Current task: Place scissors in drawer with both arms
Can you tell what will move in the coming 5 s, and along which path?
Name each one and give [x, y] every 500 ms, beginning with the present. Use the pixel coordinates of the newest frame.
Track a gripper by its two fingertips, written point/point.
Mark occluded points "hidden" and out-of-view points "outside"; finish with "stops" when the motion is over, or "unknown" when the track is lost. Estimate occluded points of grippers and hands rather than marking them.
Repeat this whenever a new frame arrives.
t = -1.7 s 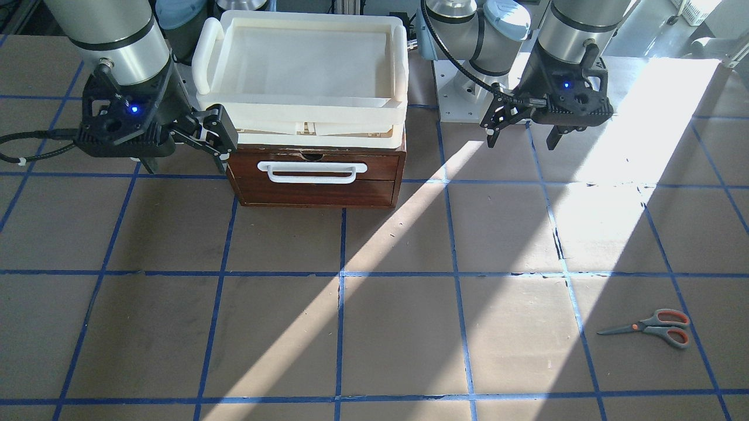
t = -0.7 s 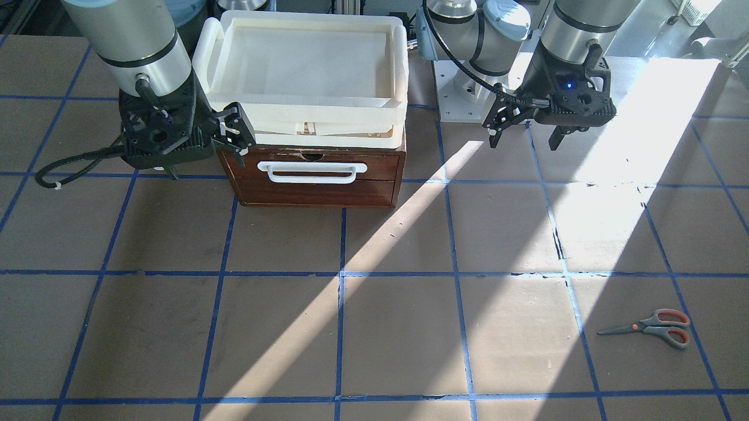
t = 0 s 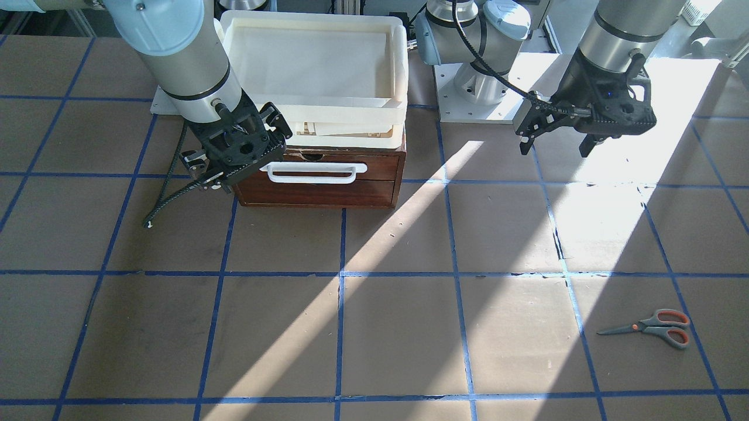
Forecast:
robot's left gripper: [580, 155]/[526, 153] [645, 173]/[590, 162] [678, 193]/[629, 171] [689, 209]/[644, 183] [689, 236]/[650, 203] [685, 260]/[652, 223] [690, 283]/[659, 246] [680, 301]/[653, 262] [669, 320]/[647, 280] [656, 337]/[638, 296] [651, 344]/[636, 305]
robot's right gripper: [278, 158]/[231, 187] [273, 156]/[233, 191] [274, 160]/[247, 203] [290, 175]/[278, 220] [298, 185]/[295, 231] [305, 179]/[303, 223] [303, 170]/[302, 214] [303, 170]/[302, 214] [303, 172]/[302, 216] [304, 176]/[303, 220] [305, 181]/[305, 225]

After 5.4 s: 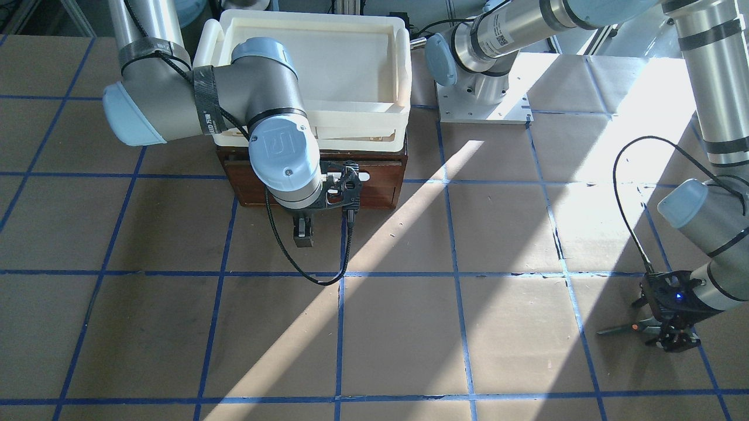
scissors with orange-grey handles: [652, 329] [652, 328] [652, 328] [651, 327] [647, 327] [643, 327] [639, 320] [634, 309] [631, 302] stops
wooden drawer with white handle: [315, 146] [314, 152] [313, 158] [312, 165] [312, 174] [311, 184] [311, 191] [310, 197] [310, 202] stops
robot's left gripper: [647, 344]/[633, 308] [647, 342]/[635, 308] [645, 337]/[636, 313] [646, 334]/[640, 319] [651, 333]/[646, 320] [643, 334]/[638, 320] [629, 325]/[624, 310] [628, 309]/[623, 294] stops
robot's right gripper: [306, 186]/[306, 230] [305, 194]/[306, 239] [305, 200]/[306, 245] [303, 212]/[303, 258] [300, 227]/[300, 273] [301, 237]/[301, 285] [304, 249]/[303, 296] [303, 257]/[303, 305] [303, 261]/[302, 310] [302, 265]/[301, 314] [304, 254]/[302, 304]

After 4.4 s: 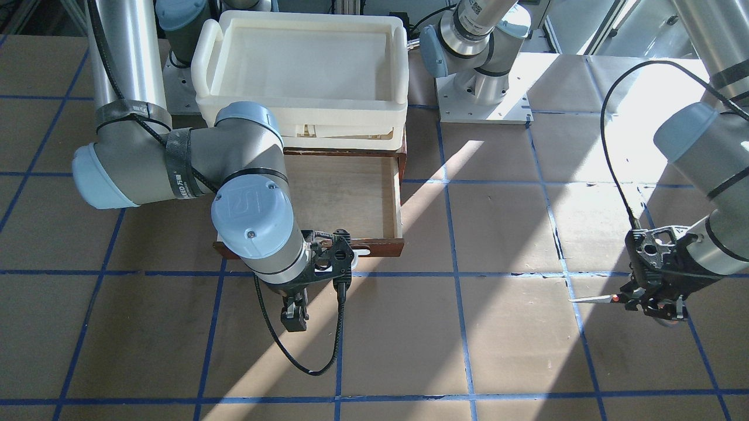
scissors with orange-grey handles: [631, 302] [627, 301] [623, 300] [569, 286] [501, 270] [442, 243] [384, 215] [347, 198] [345, 200] stops
robot's left gripper: [627, 308]/[622, 292] [625, 308]/[621, 293] [621, 307]/[616, 291] [575, 303]/[571, 287] [496, 280]/[494, 264] [399, 238]/[399, 223] [354, 213]/[355, 199] [337, 200]/[338, 187] [340, 200]/[341, 187] [337, 206]/[338, 193] [332, 212]/[333, 188]
robot's right gripper: [302, 265]/[301, 314] [304, 260]/[302, 309] [275, 213]/[267, 265] [198, 125]/[170, 177] [183, 108]/[132, 147] [166, 124]/[99, 145] [161, 151]/[89, 162] [161, 167]/[89, 173] [168, 168]/[99, 174] [173, 168]/[105, 171] [189, 167]/[122, 169]

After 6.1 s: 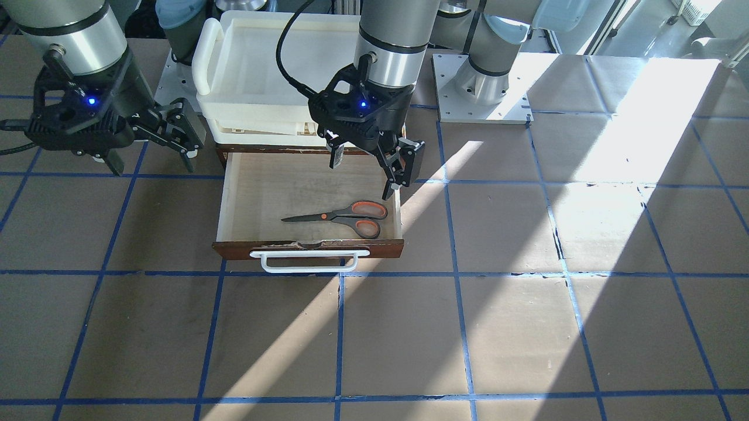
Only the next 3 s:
robot's left gripper: [413, 199]/[359, 175] [513, 193]/[454, 184] [538, 180]/[481, 178] [538, 177]/[483, 178] [539, 171]/[486, 173] [538, 165]/[485, 169] [538, 165]/[485, 169]

